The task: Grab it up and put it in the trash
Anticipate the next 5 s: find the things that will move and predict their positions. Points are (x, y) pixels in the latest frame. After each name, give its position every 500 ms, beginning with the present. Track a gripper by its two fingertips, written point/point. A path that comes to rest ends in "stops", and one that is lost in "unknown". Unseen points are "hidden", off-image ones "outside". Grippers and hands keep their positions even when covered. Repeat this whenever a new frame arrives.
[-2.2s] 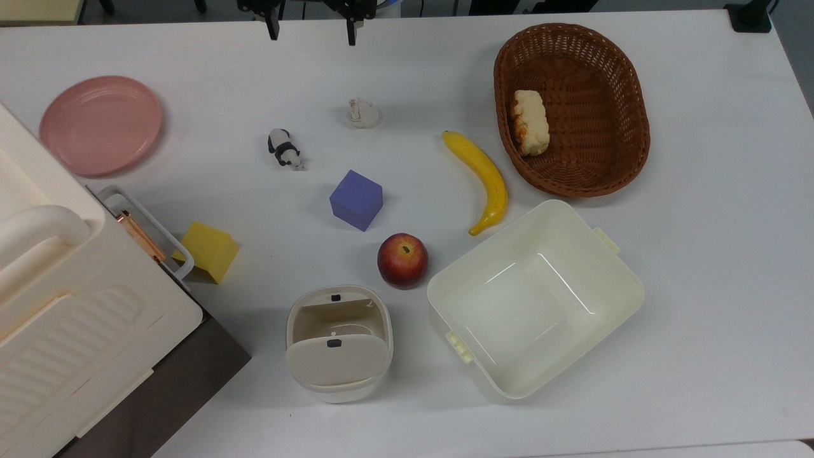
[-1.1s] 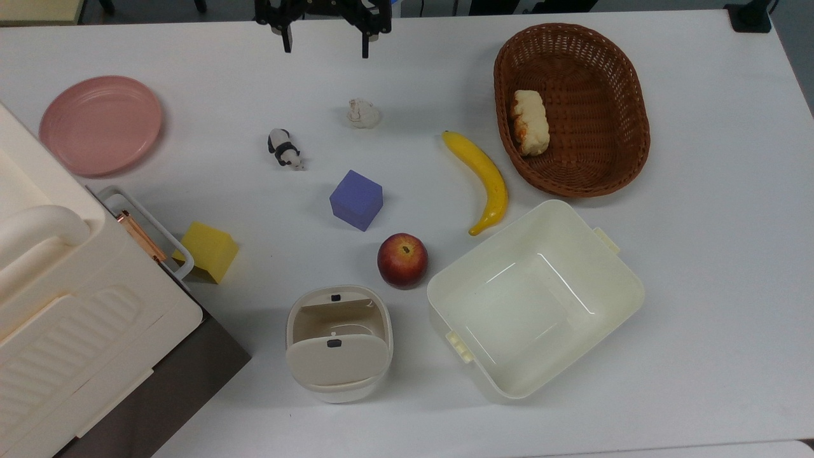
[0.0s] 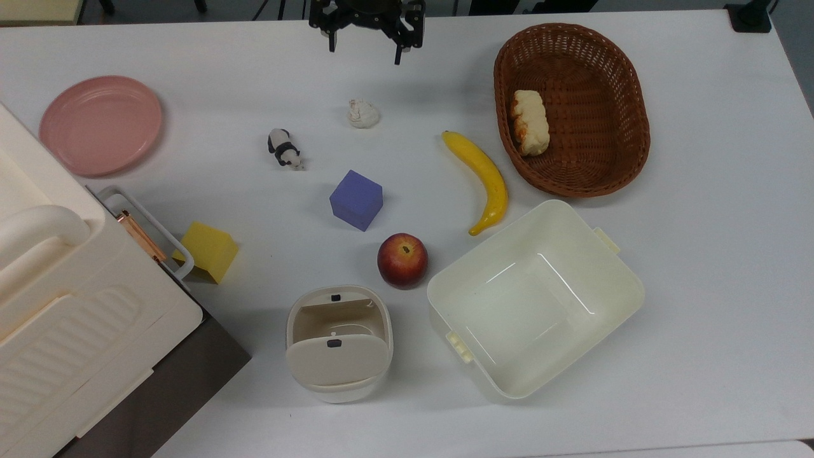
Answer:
gripper: (336, 47)/(395, 59) (333, 44)/(388, 56) (337, 73)/(390, 83) (341, 101)/(393, 107) (343, 98)/(394, 103) (343, 97)/(394, 101) (337, 86)/(388, 92) (338, 92)/(388, 97) (341, 104)/(391, 109) (342, 108)/(392, 112) (357, 115)/(377, 116)

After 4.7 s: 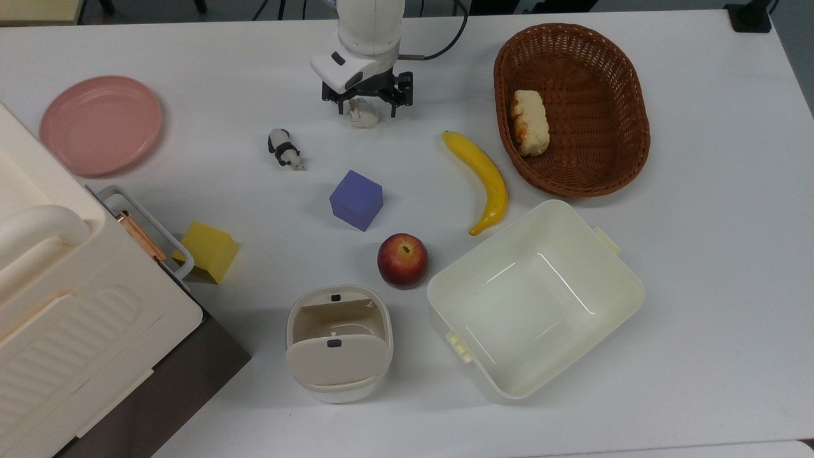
crumpled white paper ball: (364, 113) (366, 117) (368, 131) (356, 185) (323, 231) (312, 267) (332, 303) (340, 314) hidden hidden hidden
gripper: (343, 109)/(391, 112) (362, 116)/(373, 117) (366, 133)/(379, 134) (354, 185)/(369, 185) (320, 235)/(335, 236) (300, 270)/(316, 271) (326, 306)/(344, 307) (320, 310)/(361, 311) (293, 301)/(365, 303) (289, 184)/(364, 194) (312, 18)/(384, 30)

